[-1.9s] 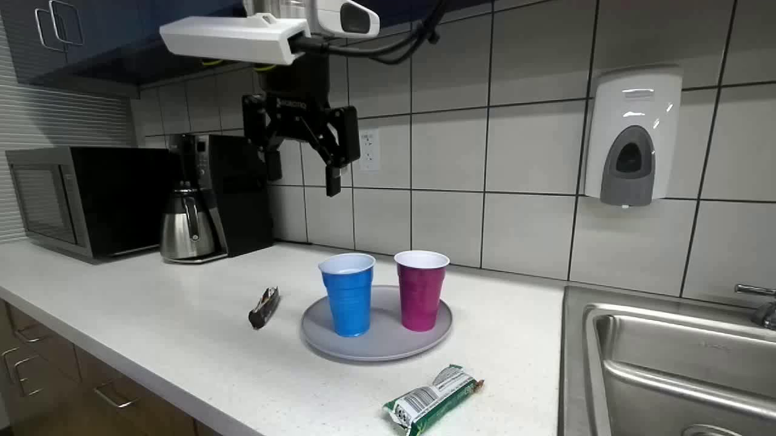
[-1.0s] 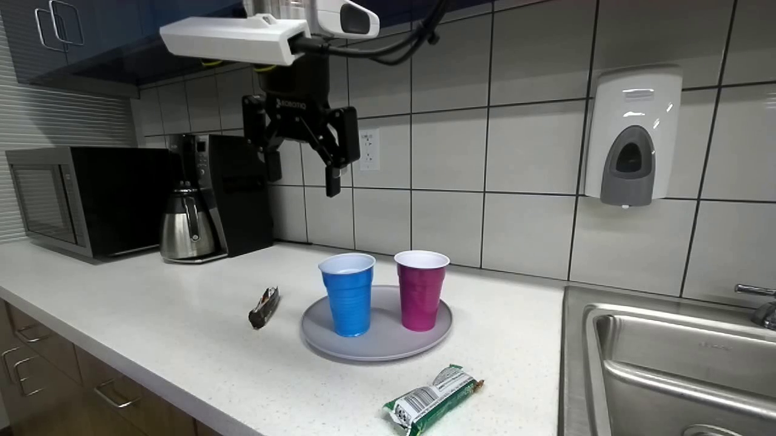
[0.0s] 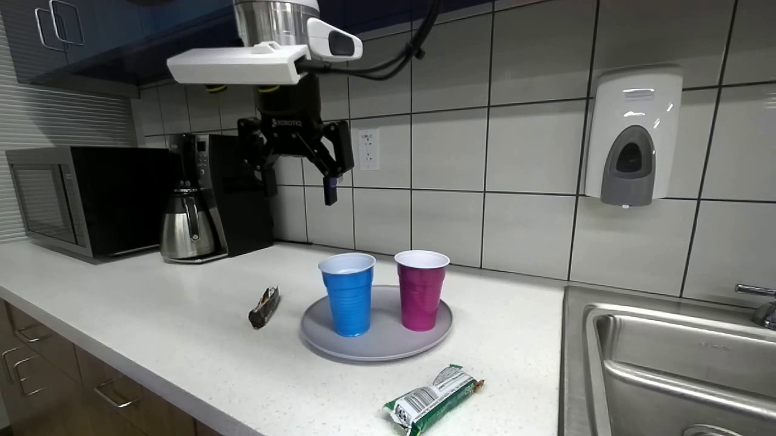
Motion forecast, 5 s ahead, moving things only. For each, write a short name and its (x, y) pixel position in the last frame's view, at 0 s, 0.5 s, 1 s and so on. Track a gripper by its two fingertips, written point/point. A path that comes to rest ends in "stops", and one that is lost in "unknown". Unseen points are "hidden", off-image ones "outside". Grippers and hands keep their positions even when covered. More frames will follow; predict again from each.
gripper: (331, 202)/(274, 197) (336, 211)/(284, 209) (346, 222)/(298, 222) (353, 239)/(308, 237) (358, 247)/(314, 244) (358, 249)/(315, 245) (355, 253)/(313, 249) (355, 255)/(312, 251) (354, 259)/(311, 255) (352, 271)/(309, 265) (345, 275)/(318, 271)

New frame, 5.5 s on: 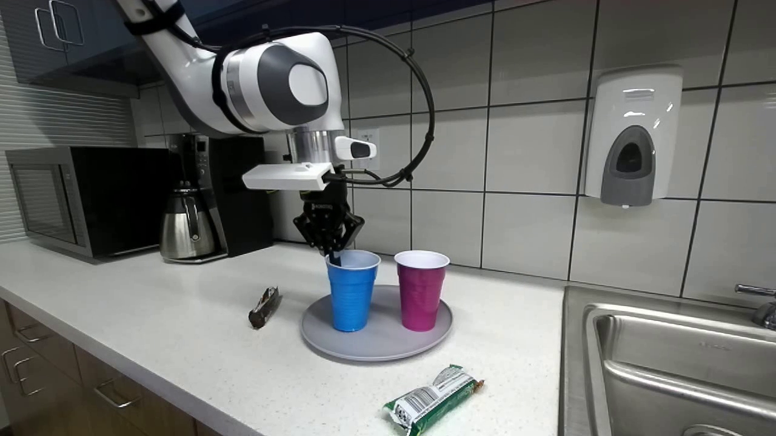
blue plastic cup: (352, 289) (341, 271) (330, 252) (323, 252) (325, 253) (329, 255) stops
gripper: (335, 269)/(333, 269) (330, 248)/(328, 248) (313, 236)/(311, 236) (303, 236)/(301, 236) (310, 239)/(308, 239) (315, 239)/(313, 239) (324, 238)/(307, 238) (333, 231)/(297, 233) (335, 229)/(299, 230) stops

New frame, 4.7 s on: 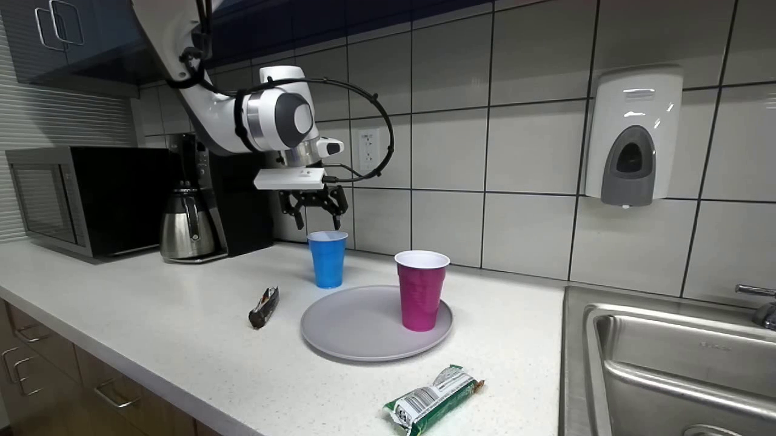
gripper: (337, 227)/(302, 228) (337, 227)/(303, 228) (337, 227)/(303, 228) (334, 214)/(300, 215) (325, 197)/(289, 199) (330, 189)/(293, 193) (359, 186)/(321, 192) (392, 193)/(352, 197) (409, 207)/(367, 210) (413, 226)/(371, 226) (418, 241)/(376, 239)

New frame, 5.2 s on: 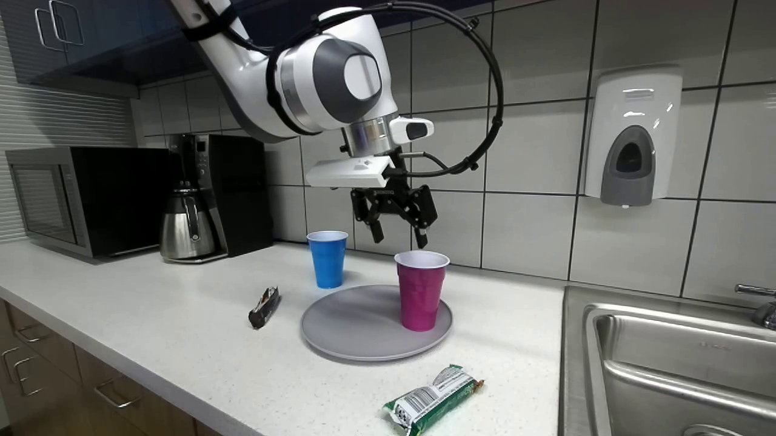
magenta plastic cup: (421, 289) (421, 289) (421, 289) (421, 289) (422, 285) (428, 265) (455, 251) (481, 254) (495, 263) (495, 270) (491, 276)
gripper: (422, 245)/(380, 242) (426, 254)/(385, 250) (426, 263)/(385, 258) (414, 270)/(397, 268) (407, 267)/(405, 267) (412, 248)/(410, 248) (438, 233)/(436, 233) (465, 237)/(463, 236) (479, 247)/(477, 247) (483, 255)/(481, 255) (498, 251)/(472, 251)

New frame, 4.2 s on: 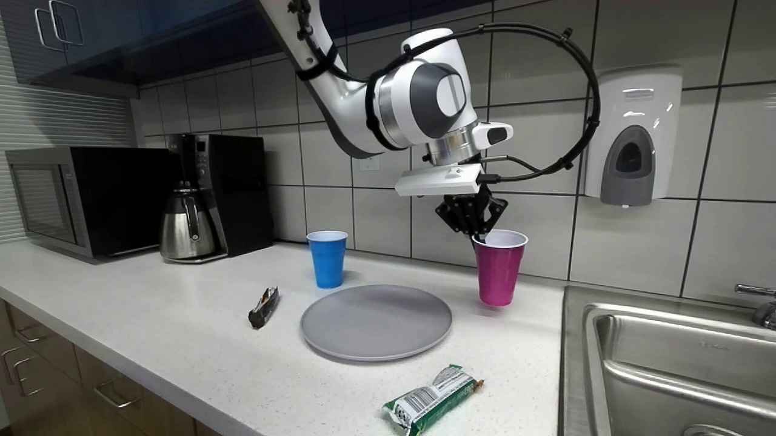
magenta plastic cup: (498, 266) (494, 272) (489, 278) stops
gripper: (481, 250)/(479, 250) (488, 257)/(478, 256) (503, 244)/(467, 244) (503, 218)/(459, 219) (494, 206)/(449, 207) (490, 220)/(440, 219) (481, 239)/(429, 234) (482, 270)/(427, 261) (475, 309)/(423, 292) (461, 335)/(411, 311) (450, 366)/(402, 334)

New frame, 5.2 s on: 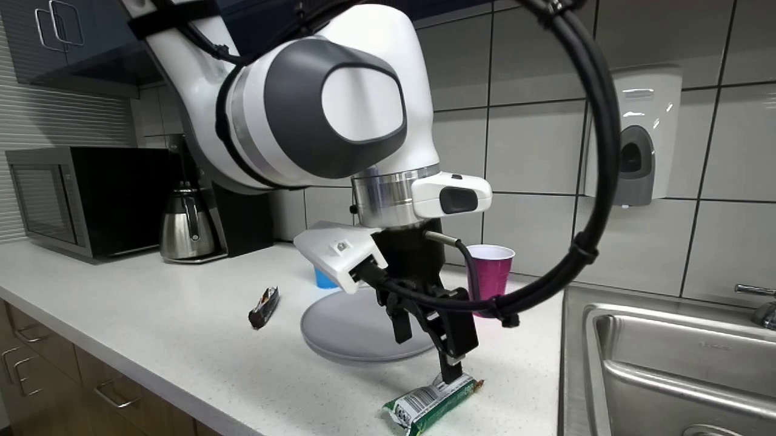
green wrapped snack bar: (433, 400) (433, 400) (433, 400) (433, 400) (433, 400) (436, 395) (441, 382) (443, 346) (423, 316) (413, 311) (416, 320)
gripper: (451, 375)/(403, 342) (451, 401)/(403, 362) (451, 410)/(404, 369) (457, 413)/(410, 371) (459, 417)/(414, 375) (448, 412)/(426, 391) (453, 392)/(435, 376) (456, 352)/(439, 340) (434, 320)/(417, 312) (422, 315)/(406, 308) (428, 321)/(412, 315)

